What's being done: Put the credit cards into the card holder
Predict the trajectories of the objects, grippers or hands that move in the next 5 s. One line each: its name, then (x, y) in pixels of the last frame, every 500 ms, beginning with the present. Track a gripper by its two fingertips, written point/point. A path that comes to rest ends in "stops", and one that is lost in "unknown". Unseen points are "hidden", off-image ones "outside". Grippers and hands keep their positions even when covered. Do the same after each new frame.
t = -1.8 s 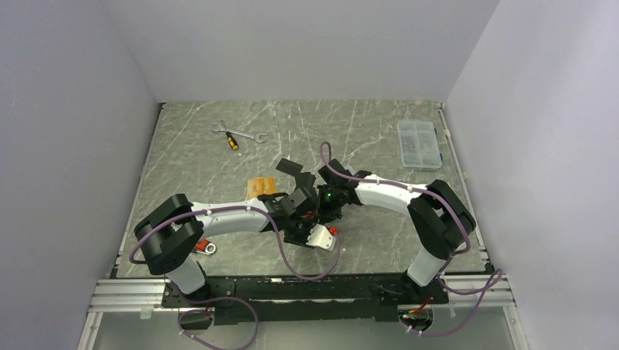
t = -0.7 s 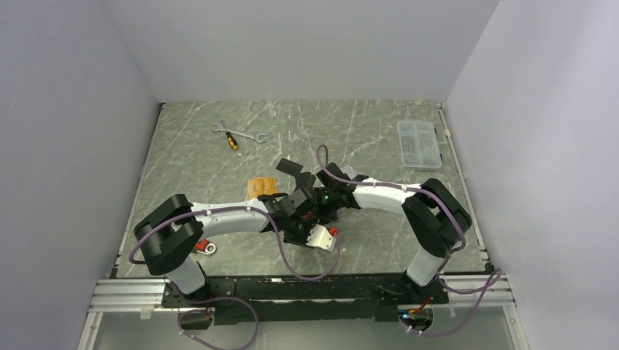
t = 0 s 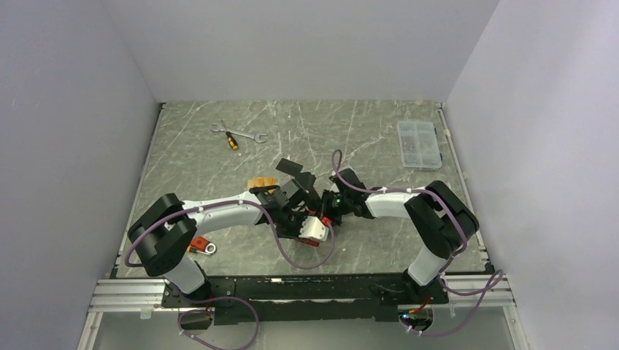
robot's left gripper: (298, 232)/(296, 238) (295, 223)/(294, 231) (276, 194)/(277, 212) (279, 202)/(279, 220) (291, 217)/(287, 235) (308, 229)/(301, 246) (314, 231)/(307, 246) stops
robot's right gripper: (310, 227)/(310, 227) (311, 229)/(311, 229) (310, 229)/(310, 229) (306, 219)/(317, 222) (313, 209)/(326, 212) (318, 218)/(331, 220) (322, 222)/(330, 223) (324, 225)/(330, 225) (327, 226)/(328, 226) (324, 226)/(325, 226) (320, 226)/(320, 226)

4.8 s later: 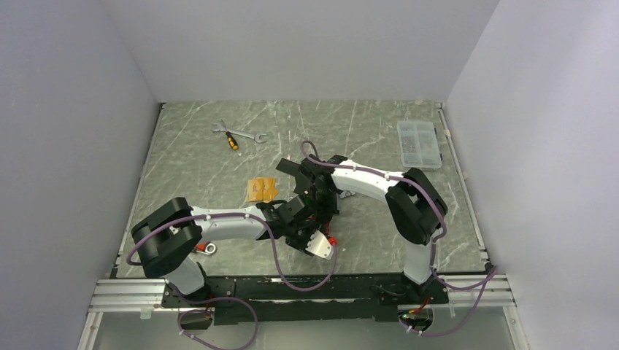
red leather card holder: (317, 228) (316, 229) (315, 229) (314, 229) (314, 229) (303, 226) stops
robot's left gripper: (313, 232)/(307, 244) (311, 232)/(305, 245) (300, 206)/(295, 226) (230, 173)/(242, 197) (226, 195)/(240, 214) (224, 188)/(241, 207) (211, 175)/(232, 187) (203, 166)/(225, 174) (201, 170)/(225, 177) (197, 159)/(222, 162) (200, 163)/(224, 158)
robot's right gripper: (320, 226)/(320, 226) (320, 228)/(320, 228) (320, 230)/(320, 230) (320, 231)/(321, 231) (317, 230)/(336, 227) (302, 182)/(331, 183) (383, 167)/(411, 173) (406, 164)/(432, 175) (400, 174)/(427, 181) (403, 169)/(429, 177) (402, 169)/(428, 177)

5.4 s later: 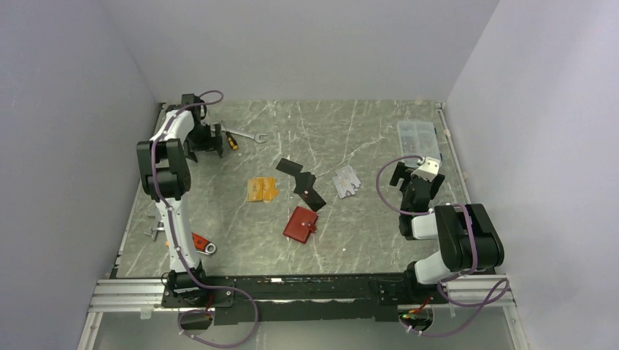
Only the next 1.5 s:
robot's left gripper: (198, 163)/(221, 159) (195, 185)/(218, 182) (198, 177)/(224, 181) (192, 170)/(219, 172)

